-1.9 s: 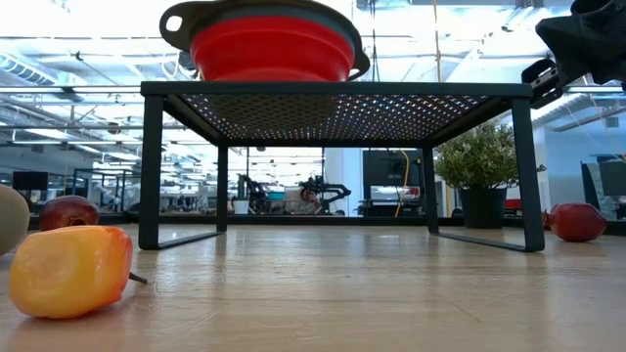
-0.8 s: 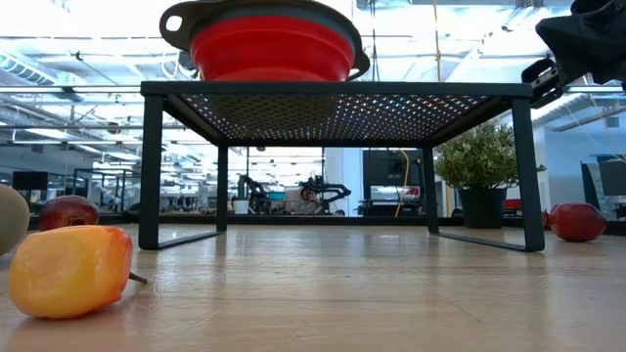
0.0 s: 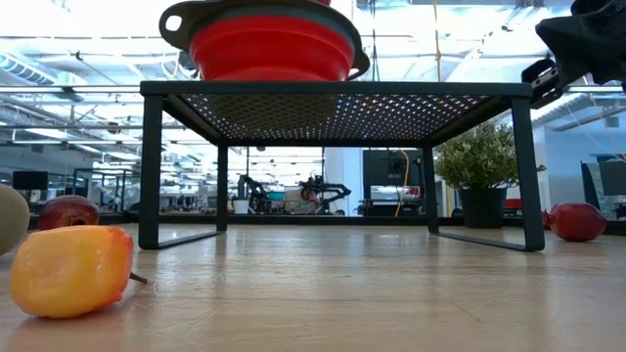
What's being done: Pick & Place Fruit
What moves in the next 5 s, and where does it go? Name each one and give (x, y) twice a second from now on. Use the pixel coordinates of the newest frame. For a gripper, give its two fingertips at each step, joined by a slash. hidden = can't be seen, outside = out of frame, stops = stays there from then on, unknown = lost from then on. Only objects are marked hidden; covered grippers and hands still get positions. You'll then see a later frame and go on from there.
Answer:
right gripper: (536, 27)/(541, 22) (536, 27)/(541, 22) (536, 27)/(541, 22) (536, 27)/(541, 22) (536, 27)/(541, 22) (536, 27)/(541, 22) (536, 27)/(541, 22) (536, 27)/(541, 22) (536, 41)/(541, 36) (536, 55)/(541, 51) (538, 63)/(542, 58)

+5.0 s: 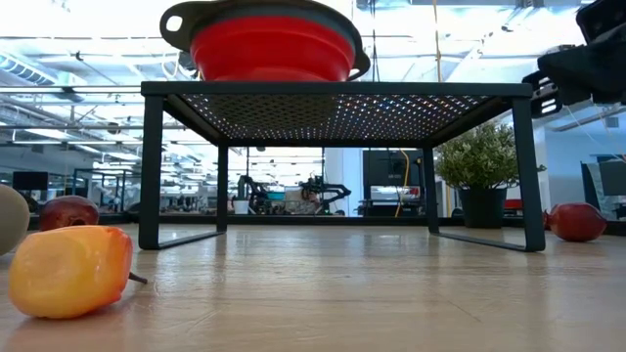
left gripper: outside (7, 58)/(0, 54) (9, 72)/(0, 64) (14, 104)/(0, 96) (22, 142)/(0, 137) (30, 181)/(0, 178) (19, 217)/(0, 215) outside outside outside outside
right gripper: (538, 63)/(542, 58) (519, 70)/(523, 65) stops

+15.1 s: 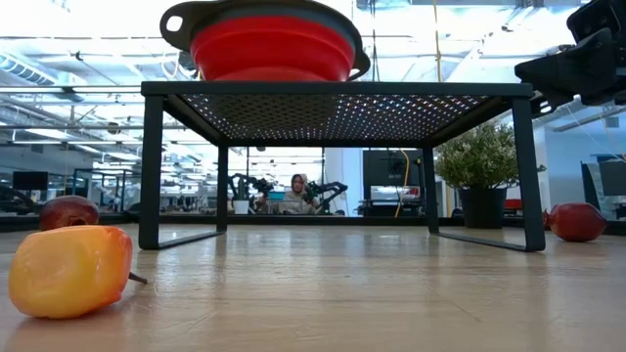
left gripper: outside outside outside outside outside (20, 155)/(9, 159) (53, 152)/(41, 157) (62, 155)/(50, 161) (71, 159)/(59, 164) (78, 162)/(66, 168) (75, 163)/(64, 169)

